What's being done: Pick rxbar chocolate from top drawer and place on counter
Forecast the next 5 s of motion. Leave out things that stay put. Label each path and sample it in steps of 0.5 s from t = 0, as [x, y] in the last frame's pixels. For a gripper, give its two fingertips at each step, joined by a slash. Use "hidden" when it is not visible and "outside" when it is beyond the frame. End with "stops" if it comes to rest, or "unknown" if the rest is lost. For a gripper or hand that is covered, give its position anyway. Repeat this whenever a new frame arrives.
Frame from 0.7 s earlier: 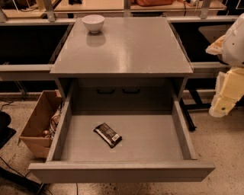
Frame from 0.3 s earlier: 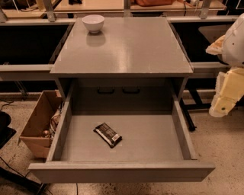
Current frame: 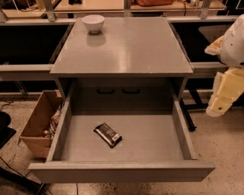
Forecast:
robot gripper with yellow fingers: [212, 115]/[210, 106] [180, 113]/[181, 106] [162, 114]/[164, 107] [150, 115]/[154, 108] [139, 117]/[143, 110] [125, 128]/[132, 119] [111, 139]/[121, 128] [106, 145]/[118, 130] [104, 147]/[115, 131] [106, 142]/[111, 133] [106, 142]/[110, 134]

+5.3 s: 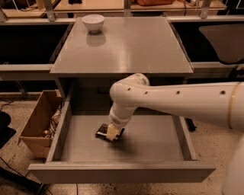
dark rxbar chocolate bar: [110, 133] [127, 107] [138, 86] [141, 64] [133, 36] [112, 32] [99, 44] [95, 51] [97, 50] [103, 62] [103, 62]
robot gripper with yellow fingers: [109, 139]/[114, 132] [129, 113]/[133, 107] [141, 91]/[144, 86] [143, 68]/[146, 63] [133, 38]/[138, 35] [112, 34]/[117, 30] [98, 45]/[103, 42] [94, 52]/[99, 48] [95, 51]/[101, 48] [92, 51]/[104, 45] [88, 48]/[96, 42]

